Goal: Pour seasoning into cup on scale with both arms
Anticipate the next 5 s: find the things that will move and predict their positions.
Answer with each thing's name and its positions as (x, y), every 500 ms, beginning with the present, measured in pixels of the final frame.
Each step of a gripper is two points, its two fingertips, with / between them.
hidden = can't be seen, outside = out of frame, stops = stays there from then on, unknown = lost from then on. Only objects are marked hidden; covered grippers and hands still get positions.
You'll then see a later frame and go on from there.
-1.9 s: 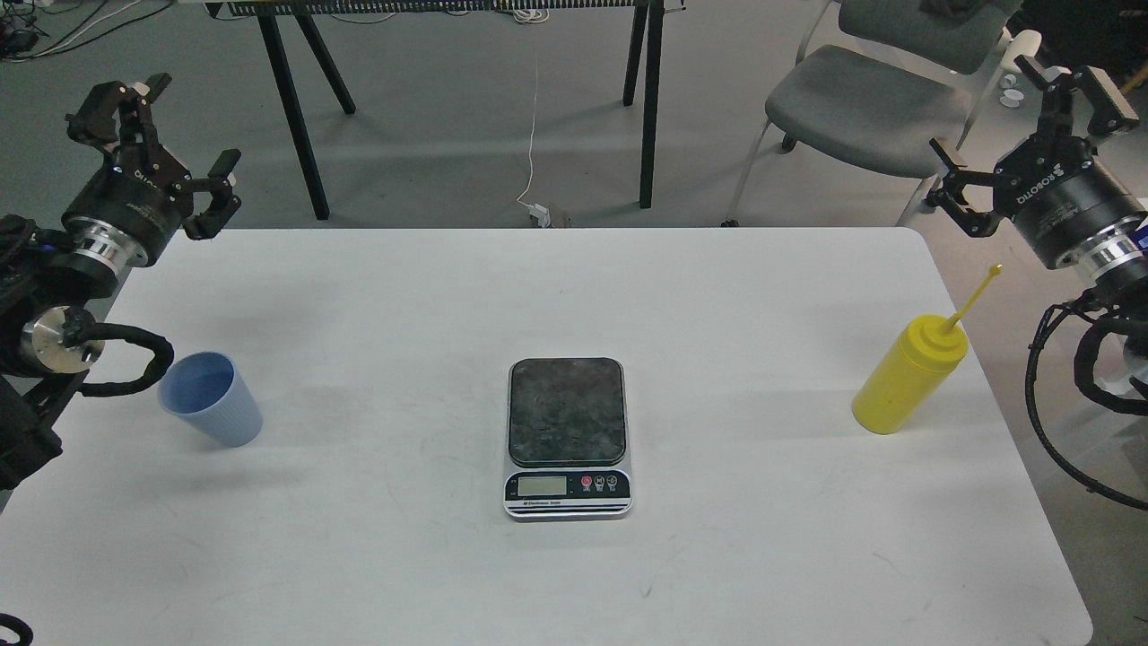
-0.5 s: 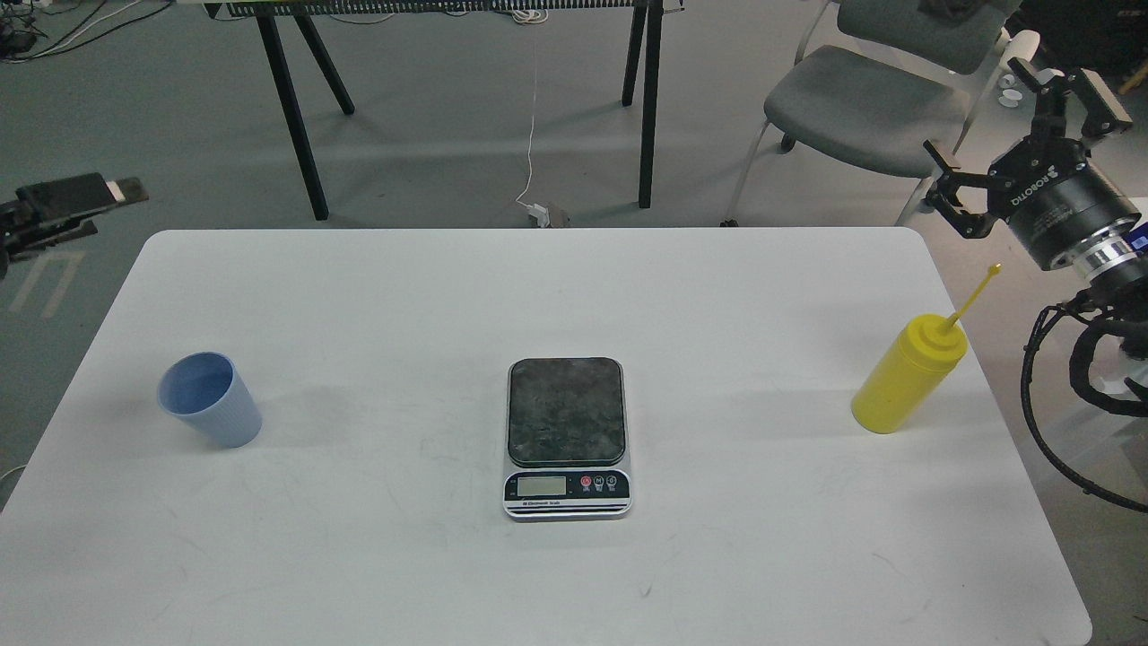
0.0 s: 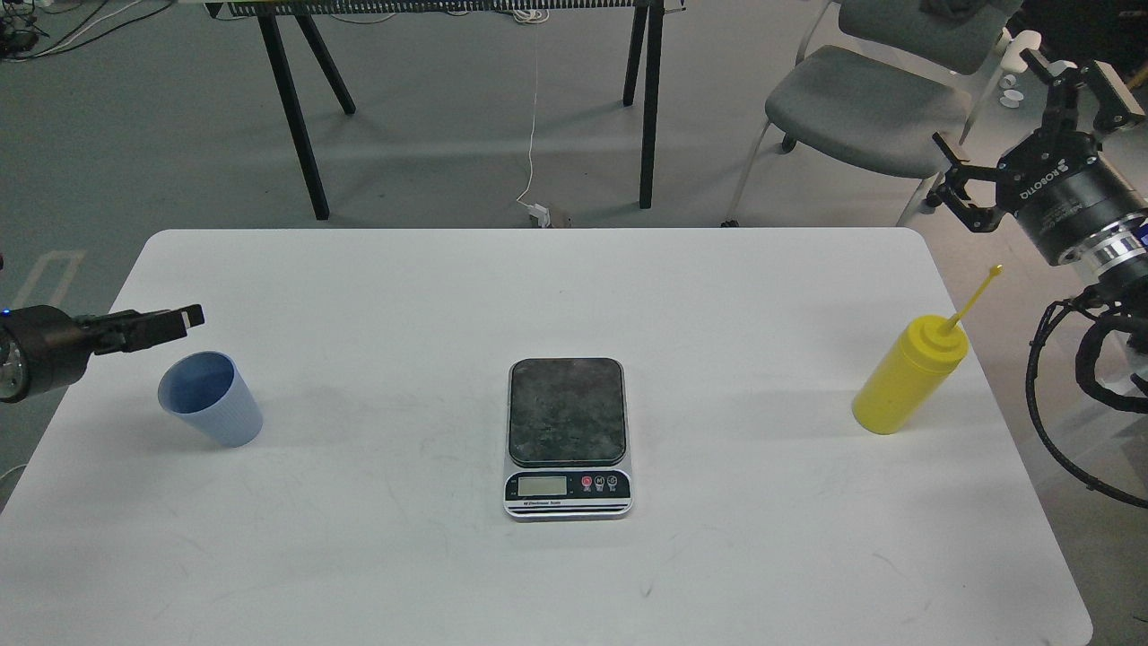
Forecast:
blue plastic cup: (212, 398) (212, 398) (213, 398) (204, 399) (206, 390) (345, 308) (524, 342) (563, 341) (561, 364) (557, 390) (568, 391)
robot's left gripper: (196, 314)/(134, 317) (183, 368)/(120, 375) (195, 382)/(142, 389) (168, 405)/(165, 405) (170, 388)/(170, 388) (316, 287)/(316, 287) (521, 315)/(521, 315) (563, 316)/(563, 316) (562, 347)/(562, 347) (558, 370)/(556, 365) (568, 379)/(555, 350)

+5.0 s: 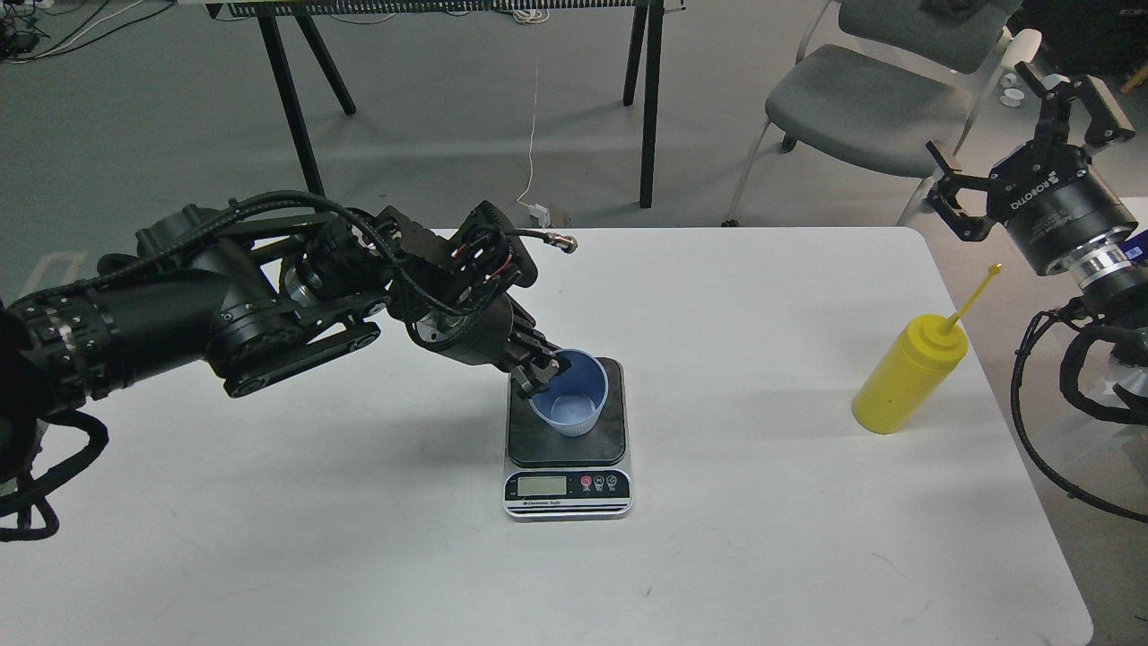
yellow squeeze bottle: (909, 373) (909, 373) (909, 373) (909, 373) (909, 373) (909, 373) (909, 373) (909, 373) (932, 362) (935, 338) (882, 214)
robot's left gripper: (568, 379)/(555, 349) (602, 336)/(574, 296) outside (135, 23)/(194, 83) (133, 42)/(192, 102) (125, 67)/(183, 125) (123, 75)/(181, 133) (144, 95)/(196, 153) (139, 93)/(192, 151) (139, 95)/(192, 153) (128, 91)/(182, 149)
robot's right gripper: (1022, 65)/(936, 136) (1023, 68)/(937, 139) outside/(1046, 97) outside outside/(1062, 442) (1031, 396)/(953, 433) (978, 367)/(901, 401) (965, 347)/(888, 376) (965, 332)/(908, 349) (965, 324)/(916, 340) (886, 192)/(856, 220)

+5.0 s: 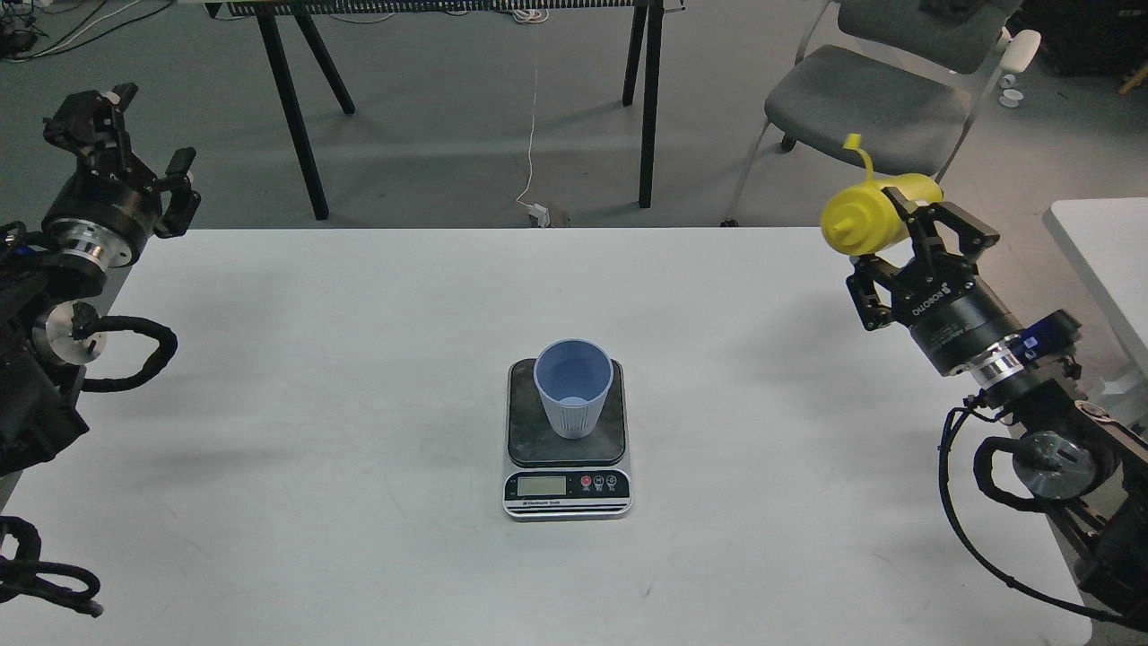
yellow squeeze bottle: (881, 212) (736, 147) (614, 155) (537, 178) (540, 197) (549, 201) (646, 95) (877, 113) (932, 287) (955, 395) (930, 396)
robot's left gripper: (128, 91)/(182, 149) (138, 89)/(192, 147) (136, 93)/(189, 151) (136, 89)/(190, 148) (137, 90)/(190, 149) (138, 90)/(191, 149) (137, 94)/(190, 152) (141, 92)/(194, 151) (139, 91)/(192, 150) (153, 98)/(204, 156) (167, 92)/(216, 151)
robot's right gripper: (881, 191)/(852, 219) (698, 159)/(710, 174) (589, 184)/(611, 179) (520, 239)/(541, 219) (532, 254)/(552, 232) (545, 248)/(559, 233) (620, 143)/(636, 144) (886, 87)/(855, 114) (940, 264)/(924, 270) (973, 366)/(958, 369) (933, 376)/(919, 379)

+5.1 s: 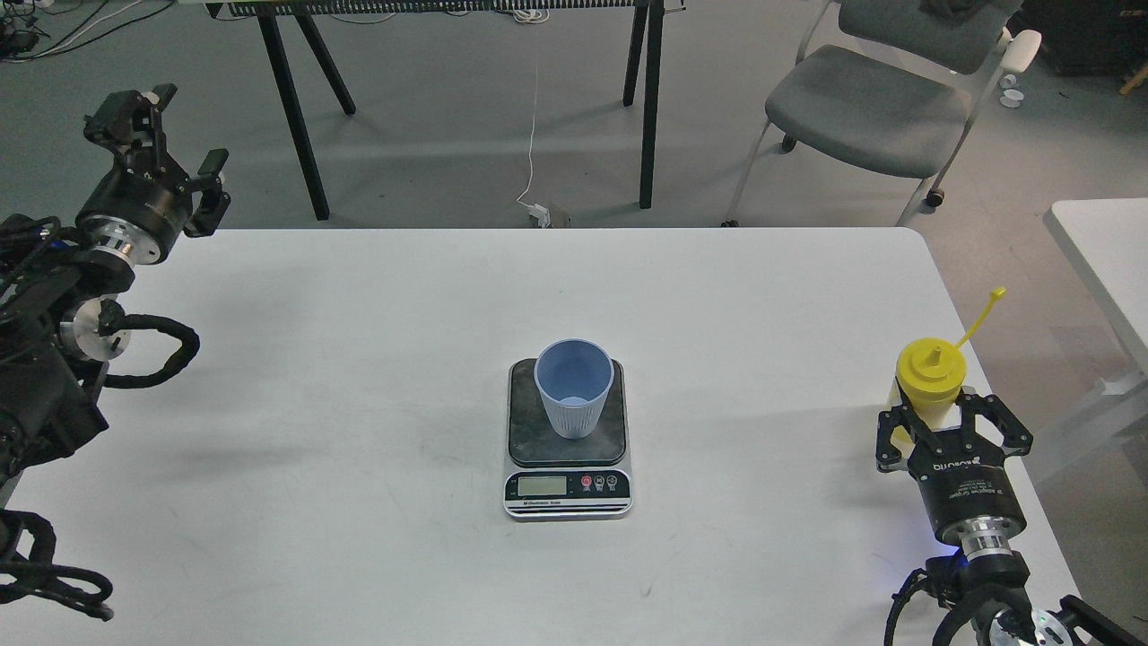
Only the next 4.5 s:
yellow squeeze bottle: (926, 393) (870, 355) (859, 361) (859, 371) stops
robot's left gripper: (167, 91)/(216, 151) (162, 91)/(211, 150) (155, 89)/(204, 148) (152, 87)/(201, 147) (153, 83)/(203, 143) (161, 85)/(210, 145) (162, 80)/(212, 140) (161, 79)/(210, 139) (155, 63)/(207, 124) (152, 41)/(206, 105)
robot's right gripper: (933, 370)/(919, 372) (878, 333)/(863, 334) (877, 336)/(855, 337) (891, 348)/(838, 351) (900, 355)/(825, 360) (900, 379)/(822, 386) (973, 397)/(887, 414) outside (1124, 3)/(1070, 90) (835, 5)/(806, 90)

